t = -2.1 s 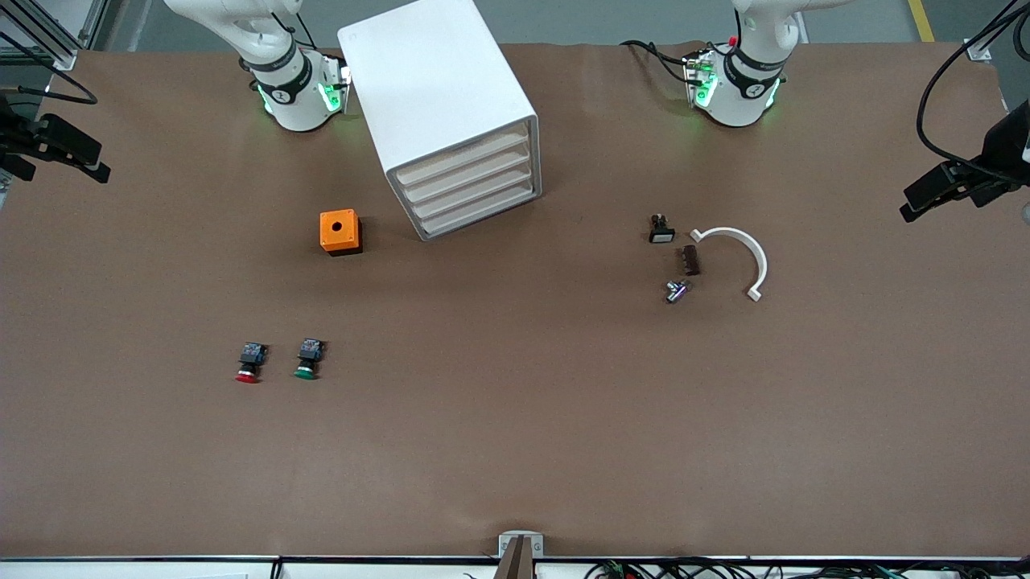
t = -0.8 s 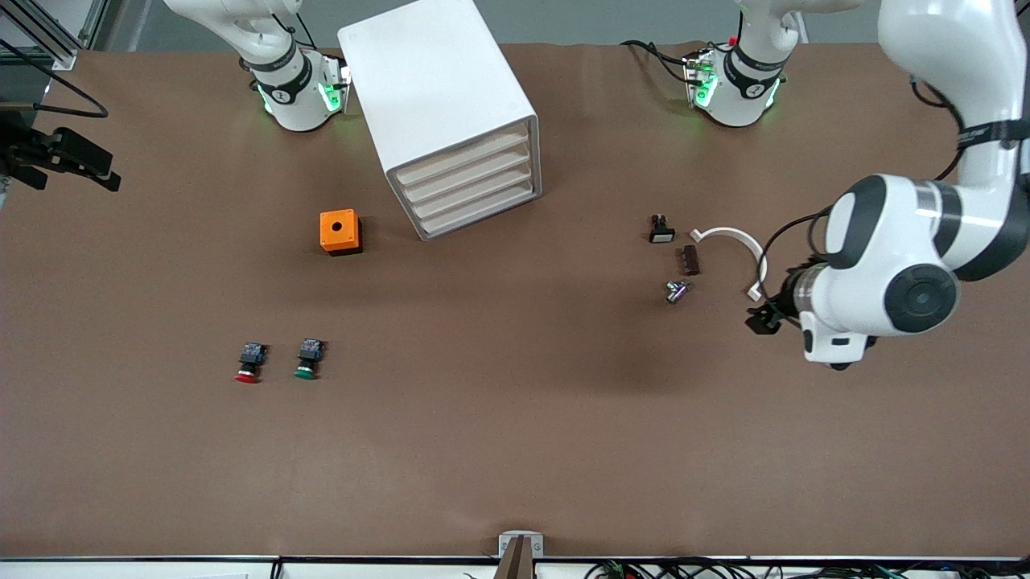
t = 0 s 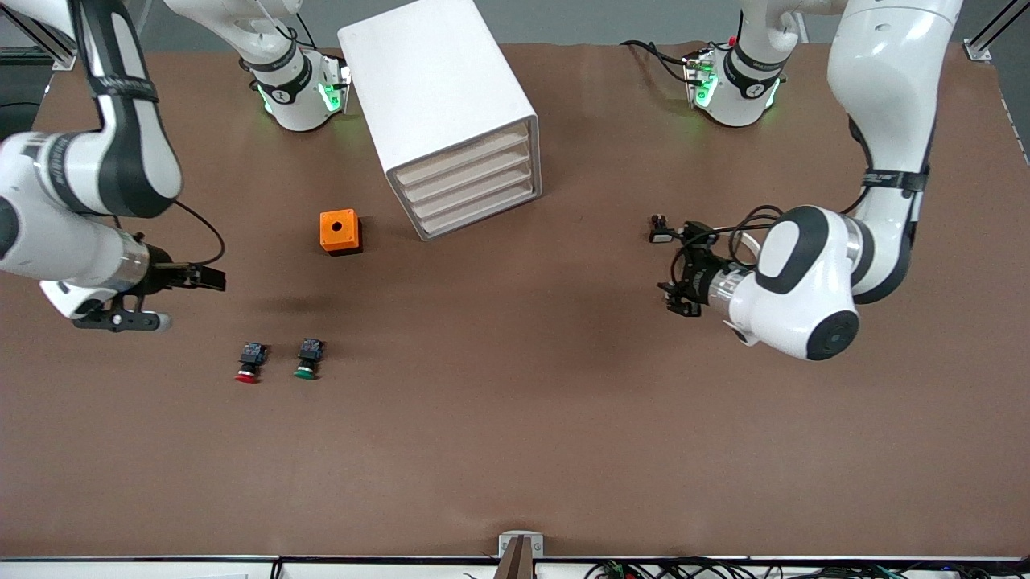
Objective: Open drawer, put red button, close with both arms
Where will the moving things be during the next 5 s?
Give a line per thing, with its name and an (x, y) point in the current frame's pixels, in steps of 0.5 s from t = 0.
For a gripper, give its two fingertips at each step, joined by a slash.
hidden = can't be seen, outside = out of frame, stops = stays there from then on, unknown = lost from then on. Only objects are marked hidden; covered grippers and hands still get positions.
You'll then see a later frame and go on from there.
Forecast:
red push button: (249, 362) (249, 362) (249, 362) (249, 362) (249, 362) (230, 357) (249, 328) (271, 297) hidden (441, 225) (465, 223)
white drawer: (451, 143) (451, 143) (451, 143) (451, 143) (451, 143) (451, 143) (451, 143) (451, 143) (471, 182) (478, 203) (480, 206)
robot's left gripper: (663, 283)/(673, 236) (596, 255)/(596, 212) (572, 240)/(568, 202) (526, 222)/(518, 191) (496, 216)/(488, 192) (477, 195)/(471, 176) (467, 186)/(462, 170) (465, 184)/(463, 180) (492, 232)/(490, 227) (507, 261)/(504, 253) (533, 299)/(524, 268)
robot's right gripper: (170, 282)/(219, 284) (214, 323)/(257, 326) (225, 350)/(266, 354) (239, 351)/(269, 355) (245, 354)/(262, 356) (226, 346)/(245, 347) (230, 316)/(251, 319) (269, 276)/(291, 281) (349, 241)/(370, 250) (431, 210)/(448, 224) (483, 201)/(497, 216)

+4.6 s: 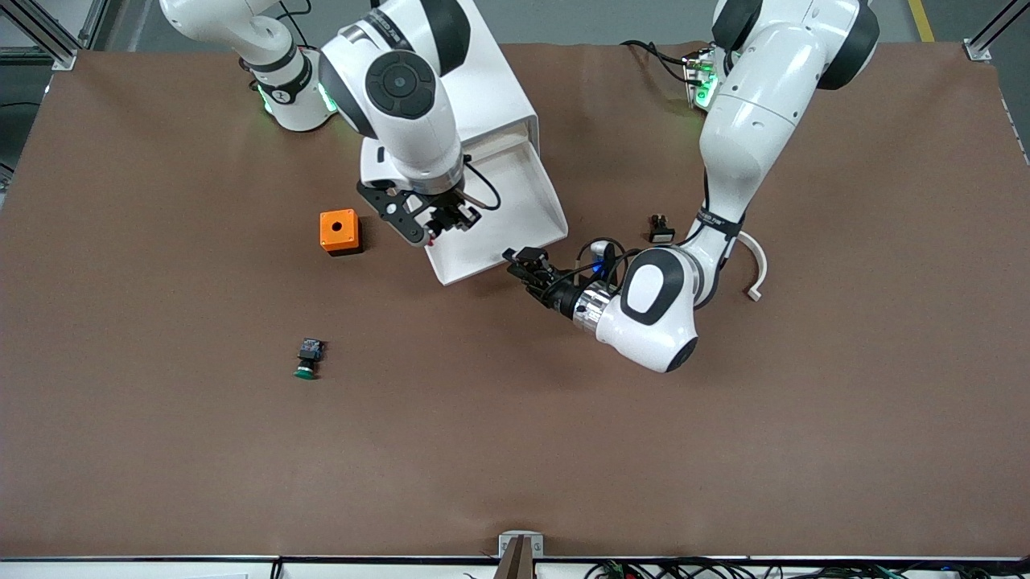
red push button: (441, 225) (470, 223) (481, 225) (476, 228) (476, 228) (476, 228) (476, 228) (476, 228) (474, 225) hidden hidden
white drawer: (480, 206) (480, 206) (480, 206) (480, 206) (480, 206) (480, 206) (480, 206) (480, 206) (477, 202) (468, 182) (456, 154)
robot's left gripper: (509, 266)/(505, 253) (546, 310)/(536, 275) (634, 352)/(632, 304) (705, 362)/(725, 315) (734, 354)/(778, 325) (718, 359)/(765, 342) (650, 345)/(697, 335) (579, 324)/(623, 315) (513, 277)/(554, 264) (480, 237)/(520, 224) (468, 194)/(507, 182)
robot's right gripper: (444, 207)/(460, 222) (490, 201)/(503, 216) (488, 212)/(499, 228) (484, 215)/(494, 231) (478, 204)/(499, 237) (459, 168)/(485, 212) (338, 159)/(376, 204) (222, 175)/(275, 201) (148, 204)/(203, 215) (107, 206)/(160, 208) (68, 176)/(128, 178)

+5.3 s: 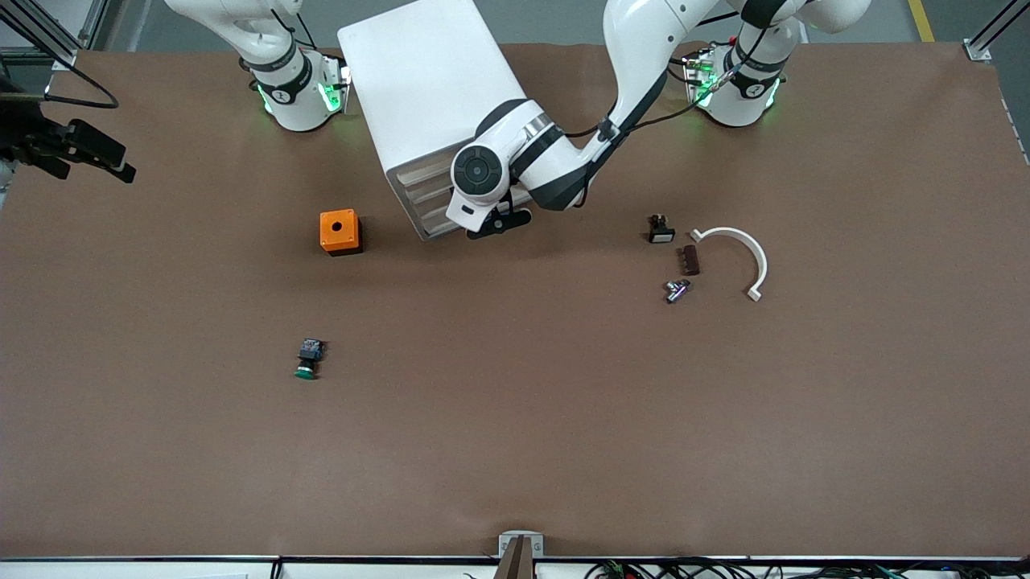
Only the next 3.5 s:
robot's left gripper: (469, 193)/(508, 180) (518, 261)/(557, 241) (668, 343)/(707, 312) (829, 316)/(884, 290) (892, 253)/(960, 236) (888, 212)/(955, 203) (888, 212)/(956, 203) (900, 212)/(969, 201)
robot's right gripper: (70, 174)/(131, 177) (51, 159)/(115, 163) stops

